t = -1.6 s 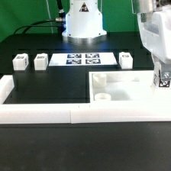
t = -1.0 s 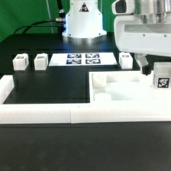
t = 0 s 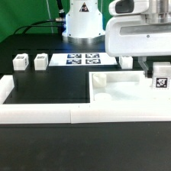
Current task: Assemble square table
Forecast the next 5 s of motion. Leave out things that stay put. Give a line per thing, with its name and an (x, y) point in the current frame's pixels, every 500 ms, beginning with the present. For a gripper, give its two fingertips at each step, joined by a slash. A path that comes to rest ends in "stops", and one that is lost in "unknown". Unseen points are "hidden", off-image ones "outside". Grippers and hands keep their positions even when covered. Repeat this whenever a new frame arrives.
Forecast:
white square tabletop: (128, 90) (128, 89) (128, 89) (127, 88) (123, 89) (121, 89) stops
white table leg with tags: (161, 81) (161, 81) (161, 81) (161, 81) (157, 80) (155, 80) stops
gripper: (152, 78)/outside (155, 76)/(169, 78) (158, 73)/(167, 78) (164, 74)/(165, 80) (164, 74)/(160, 81) (165, 71)/(160, 84) (169, 56)/(168, 67) (169, 57)/(168, 68) (169, 52)/outside (167, 52)/outside (149, 60)/outside

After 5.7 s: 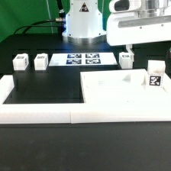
white table leg with tags: (126, 60) (126, 60) (126, 60) (126, 60) (126, 60) (125, 60) (124, 52) (121, 38) (114, 33) (100, 43) (85, 53)
gripper: (138, 61)/(167, 58) (119, 60)/(143, 58) (120, 61)/(144, 59) (115, 58)/(138, 57) (115, 60)/(137, 58) (117, 61)/(134, 61) (120, 61)/(130, 61) (118, 52)/(128, 51) (115, 35)/(126, 34) (100, 27)/(113, 25) (89, 35)/(103, 34)

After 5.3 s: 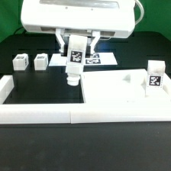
white table leg with tags: (155, 80) (155, 80) (155, 80) (155, 80) (155, 80) (158, 79) stops
white table leg with tags: (76, 59) (76, 70) (94, 63) (102, 71) (101, 71) (102, 76) (103, 78) stops
gripper: (71, 55)/(87, 56) (67, 67)/(82, 67) (87, 62)/(103, 60) (95, 70)/(110, 68) (93, 70)/(108, 69) (92, 74)/(107, 73) (94, 79)/(109, 77) (92, 79)/(112, 77) (85, 80)/(118, 77) (85, 73)/(118, 68) (92, 70)/(126, 63)

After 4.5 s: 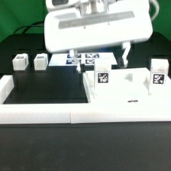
white square tabletop: (124, 87) (124, 87) (124, 87) (124, 88) (126, 88) (127, 89) stops
white table leg with tags: (159, 78) (159, 78) (159, 78) (159, 78) (160, 79) (161, 81) stops
gripper: (85, 73)/(118, 68) (92, 70)/(126, 63) (93, 70)/(127, 63) (83, 75)/(116, 70) (89, 76)/(112, 72) (92, 74)/(107, 74) (96, 75)/(104, 78) (100, 75)/(103, 78) (92, 75)/(119, 76) (84, 80)/(119, 76) (93, 79)/(110, 77)

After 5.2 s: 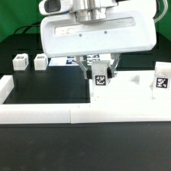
gripper: (93, 79)/(108, 78) (92, 77)/(99, 80) (94, 76)/(97, 80) (91, 76)/(114, 80) (85, 79)/(119, 76) (95, 78)/(109, 78) (96, 77)/(103, 80) (100, 75)/(103, 80) (90, 78)/(115, 81) (88, 83)/(123, 79) (95, 82)/(111, 81)

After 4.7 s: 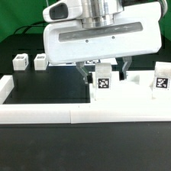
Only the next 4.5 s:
gripper: (89, 83)/(122, 79) (95, 82)/(110, 82) (101, 81)/(105, 85) (102, 79)/(106, 86) (90, 81)/(116, 84) (88, 82)/(123, 79) (95, 81)/(110, 81) (99, 80)/(106, 84) (101, 79)/(104, 85) (105, 79)/(99, 85)

